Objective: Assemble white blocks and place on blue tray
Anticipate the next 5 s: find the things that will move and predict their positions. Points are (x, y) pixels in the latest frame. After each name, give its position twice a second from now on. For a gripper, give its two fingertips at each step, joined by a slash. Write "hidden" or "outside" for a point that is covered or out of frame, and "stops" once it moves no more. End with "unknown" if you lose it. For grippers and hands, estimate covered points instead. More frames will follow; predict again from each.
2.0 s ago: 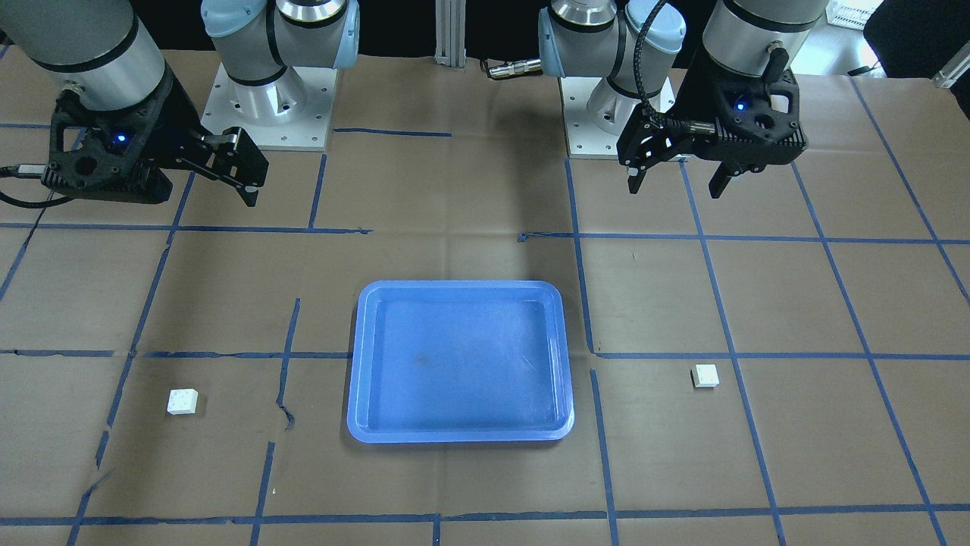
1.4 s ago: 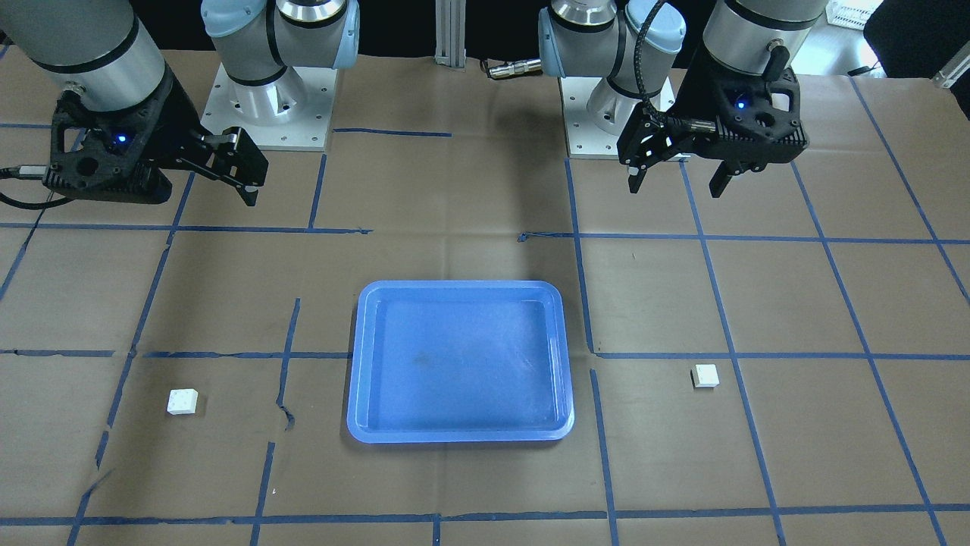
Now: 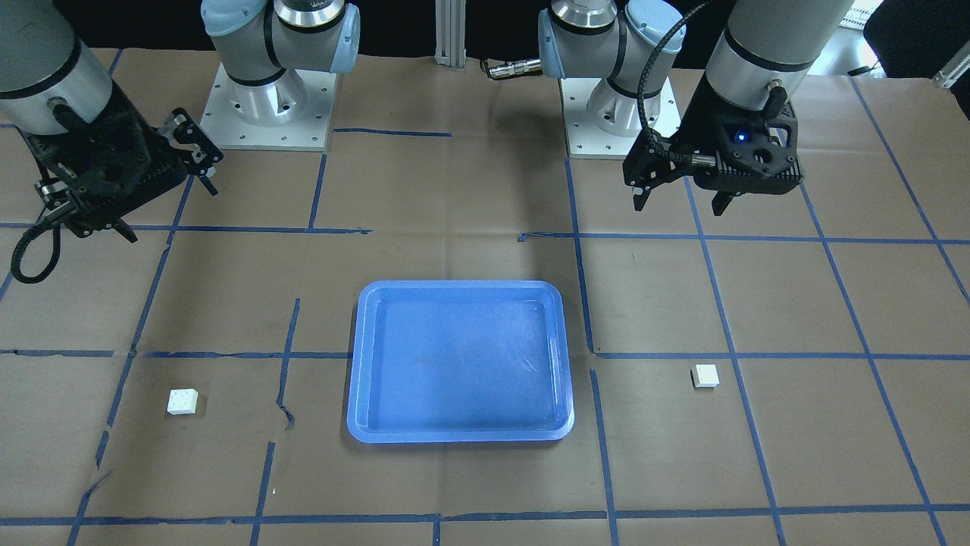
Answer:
white block: (182, 402) (182, 402) (182, 402) (182, 402) (182, 402) (182, 402) (182, 402) (181, 401) (180, 401) (179, 397) (184, 368)
white block: (705, 375) (705, 375) (705, 375) (705, 375) (705, 375) (709, 376) (701, 376) (636, 362) (571, 348) (512, 336) (495, 338)
robot's left gripper: (712, 212)/(641, 208) (748, 295)/(681, 288) (759, 373)/(697, 367) (746, 386)/(691, 382) (727, 376)/(679, 375) (716, 375)/(691, 374) (720, 376)/(699, 375) (671, 365)/(649, 359) (577, 353)/(561, 338) (513, 344)/(507, 325) (478, 350)/(477, 330)
robot's right gripper: (212, 193)/(138, 234) (120, 219)/(67, 282) (76, 269)/(49, 339) (100, 328)/(81, 395) (141, 370)/(127, 433) (165, 379)/(155, 438) (185, 368)/(179, 423) (185, 368)/(179, 424) (188, 377)/(184, 417) (184, 390)/(182, 412) (164, 386)/(160, 409)

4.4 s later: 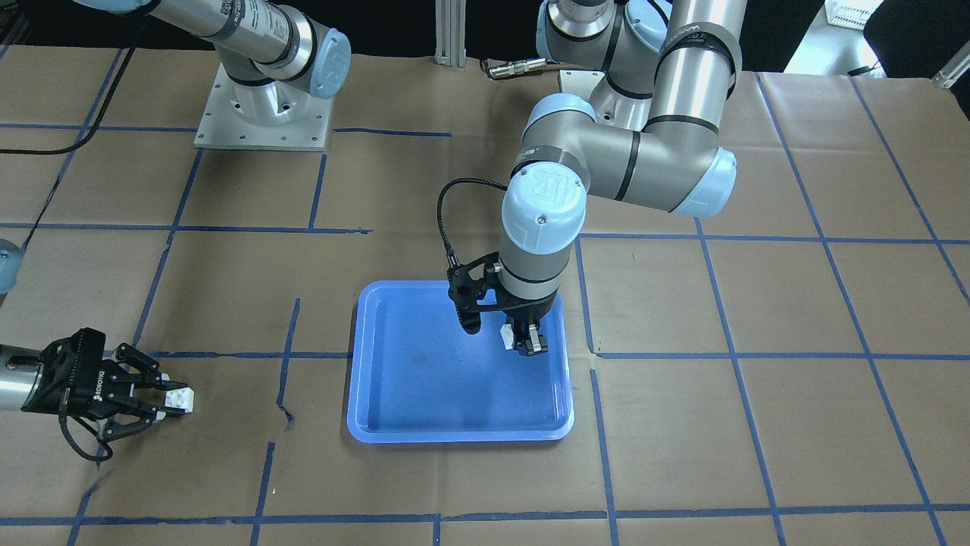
white block: (179, 400) (184, 372) (189, 343) (204, 320) (247, 316) (308, 321) (370, 326) (408, 332) (424, 338) (439, 343) (445, 341)
white block: (514, 335) (497, 338) (481, 341) (468, 342) stops
robot's left gripper: (520, 345)/(513, 325) (481, 348)/(479, 328) (474, 356)/(472, 337) (467, 359)/(465, 325) (471, 350)/(467, 300) (526, 299)/(514, 245) (605, 242)/(569, 192) (652, 209)/(588, 180) (687, 195)/(611, 190) (711, 193)/(634, 192) (714, 192)/(636, 191)
robot's right gripper: (185, 390)/(182, 411) (167, 388)/(163, 411) (171, 346)/(163, 371) (220, 310)/(210, 332) (259, 307)/(250, 328) (322, 299)/(319, 320) (382, 307)/(382, 328) (431, 333)/(431, 353) (442, 337)/(440, 357) (445, 332)/(444, 352) (451, 330)/(450, 350)

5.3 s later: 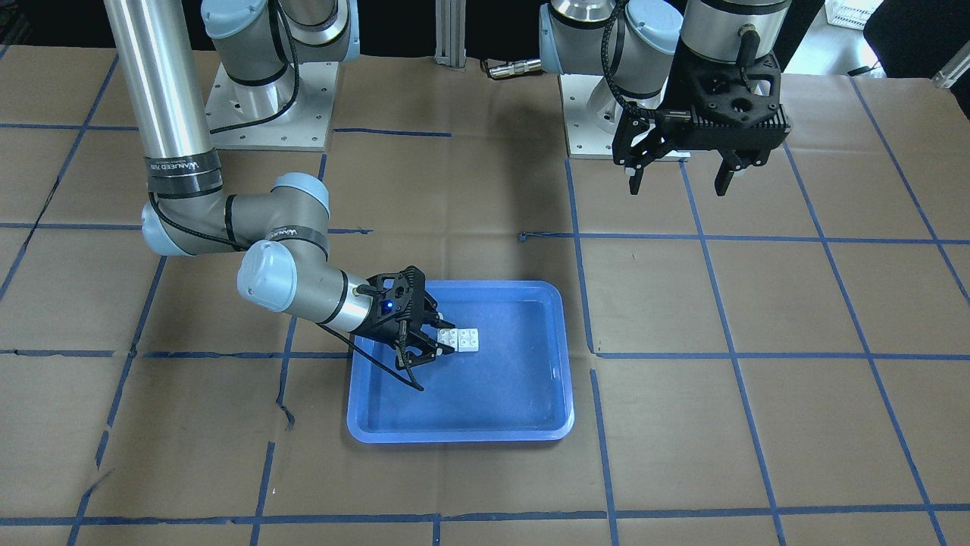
robot's left gripper: (714, 192)/(636, 191) (715, 192)/(637, 191) (716, 191)/(638, 190) (716, 192)/(638, 191) (718, 192)/(640, 191) (722, 192)/(644, 192) (724, 192)/(645, 191) (726, 192)/(647, 192) (734, 193)/(656, 194) stops

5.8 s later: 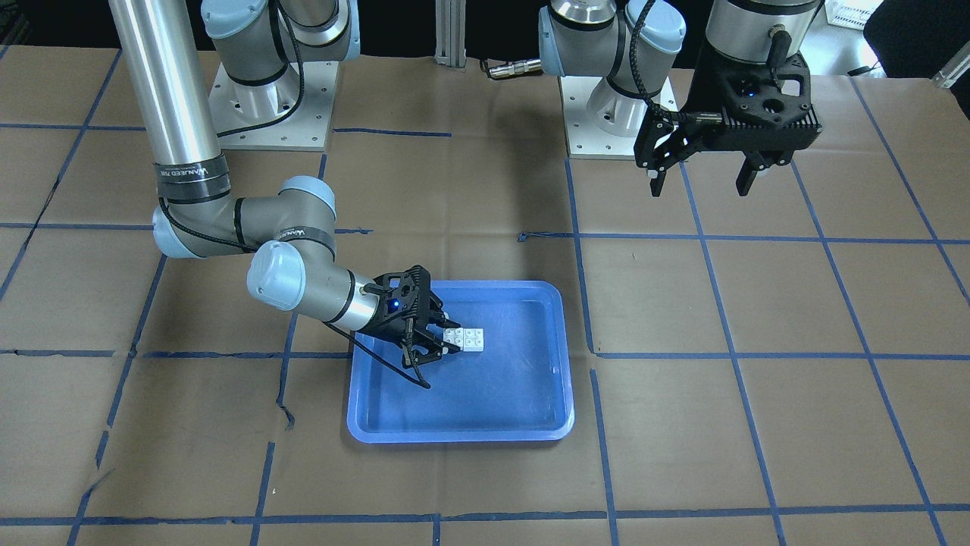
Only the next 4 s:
robot's right gripper: (457, 330)/(456, 349) (457, 330)/(456, 350) (455, 322)/(454, 357) (454, 319)/(449, 371) (445, 327)/(433, 381) (400, 315)/(372, 368) (335, 311)/(278, 344) (282, 267)/(211, 267) (258, 214)/(182, 206)

